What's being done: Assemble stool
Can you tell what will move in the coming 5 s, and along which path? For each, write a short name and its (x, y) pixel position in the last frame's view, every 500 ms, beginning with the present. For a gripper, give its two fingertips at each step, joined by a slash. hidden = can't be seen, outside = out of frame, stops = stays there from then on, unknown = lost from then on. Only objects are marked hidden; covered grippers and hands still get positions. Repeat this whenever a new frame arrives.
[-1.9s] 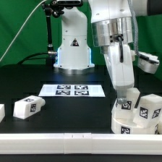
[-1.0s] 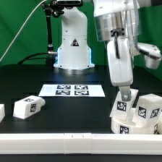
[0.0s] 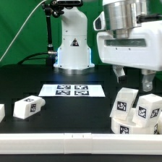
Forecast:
white stool leg: (124, 105) (124, 105) (124, 105) (124, 105) (124, 105) (124, 105) (124, 105) (123, 105) (122, 105) (122, 106) (120, 105)
gripper: (124, 84)/(143, 89) (122, 86)/(149, 88) (118, 88)/(150, 86) (116, 90)/(147, 87) (116, 92)/(142, 87) (115, 94)/(131, 88) (112, 100)/(126, 93) (115, 98)/(123, 94) (112, 97)/(125, 95) (114, 96)/(129, 96) (114, 95)/(130, 97)

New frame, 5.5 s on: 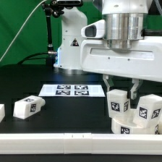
white stool leg: (148, 111) (148, 111) (147, 111) (146, 113) (144, 115) (141, 115) (140, 115) stops
gripper: (115, 95)/(129, 97) (119, 94)/(127, 98) (122, 94)/(124, 98) (124, 94)/(121, 98) (129, 94)/(121, 98) (132, 93)/(123, 97) (133, 85)/(120, 92) (123, 75)/(111, 79) (105, 78)/(101, 82) (84, 78)/(83, 82) (82, 78)/(83, 82)

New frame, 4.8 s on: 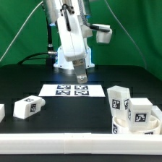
gripper: (83, 78)/(83, 82) (57, 82)/(65, 85) (50, 83)/(63, 84) (42, 86)/(64, 88) (17, 92)/(36, 95) (16, 91)/(35, 94) (9, 96)/(26, 99) (11, 94)/(28, 97) (9, 97)/(26, 100) (13, 105)/(30, 110) (16, 108)/(28, 111)

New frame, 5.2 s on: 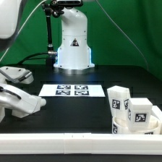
white stool leg: (28, 106) (36, 99) (44, 92) (51, 85) (66, 81) (80, 78) (87, 73) (104, 60) (124, 57) (154, 66) (153, 75)
gripper: (17, 108)/(26, 110) (21, 95)/(30, 98) (43, 80)/(52, 84) (41, 84)/(50, 88) (66, 72)/(76, 74) (78, 75)/(90, 77) (78, 63)/(91, 64) (91, 53)/(105, 53) (116, 50)/(131, 51) (148, 57)/outside (148, 63)/outside

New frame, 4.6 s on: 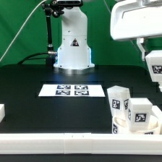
white stool leg: (161, 69) (150, 77) (148, 79) (153, 84) (156, 89) (157, 93) (159, 95) (157, 96) (155, 96) (154, 98) (154, 100)
gripper: (150, 60)/outside (143, 67)/(160, 67) (139, 70)/(157, 70) (147, 77)/outside (146, 80)/outside (151, 81)/outside (151, 85)/outside (148, 86)/outside (147, 86)/outside (146, 87)/outside (146, 90)/outside

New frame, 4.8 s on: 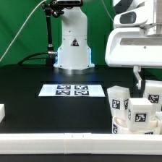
white stool leg: (154, 99) (154, 100) (151, 102) (150, 103) stops
gripper: (146, 89)/outside (146, 90)/outside (142, 93)/(159, 94) (140, 94)/(161, 93) (136, 92)/outside (135, 85)/outside (132, 87)/outside (127, 83)/(161, 85) (129, 81)/outside (141, 82)/outside (138, 84)/outside

